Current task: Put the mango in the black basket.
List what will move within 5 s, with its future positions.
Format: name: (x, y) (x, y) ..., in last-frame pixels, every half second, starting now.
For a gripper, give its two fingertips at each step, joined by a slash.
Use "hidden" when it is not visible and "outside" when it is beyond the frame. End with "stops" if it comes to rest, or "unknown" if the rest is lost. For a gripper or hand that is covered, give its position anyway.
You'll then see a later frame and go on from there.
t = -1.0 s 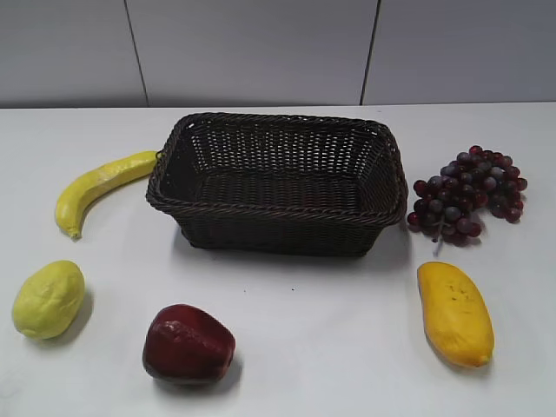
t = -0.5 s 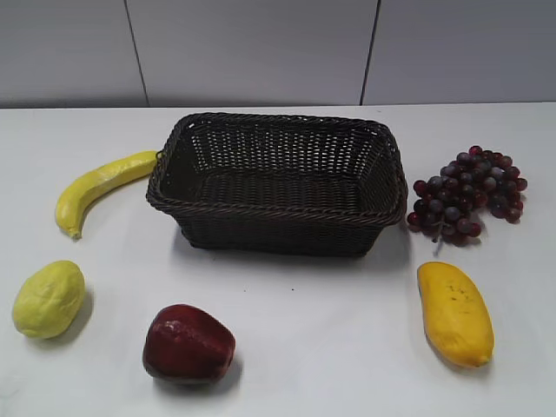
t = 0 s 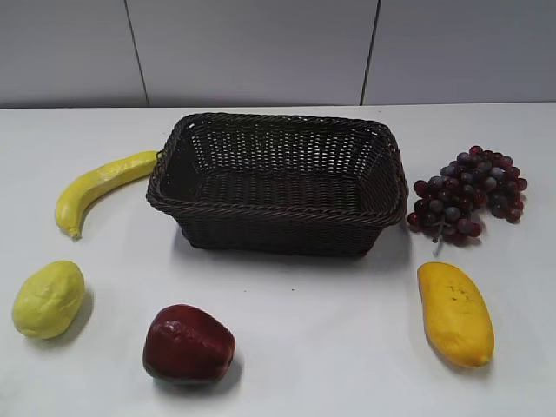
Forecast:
orange-yellow mango: (455, 315) (455, 315) (455, 315) (455, 315) (456, 310) (456, 306) (435, 187) (335, 71) (291, 141) (306, 173) (309, 181)
robot's right gripper: outside outside (546, 245)/outside (452, 317)/(508, 307) (434, 332)/(488, 327) (436, 335)/(487, 330) (439, 222)/(493, 216) (285, 78)/(335, 77) (270, 181)/(308, 171) (279, 160)/(321, 143) outside

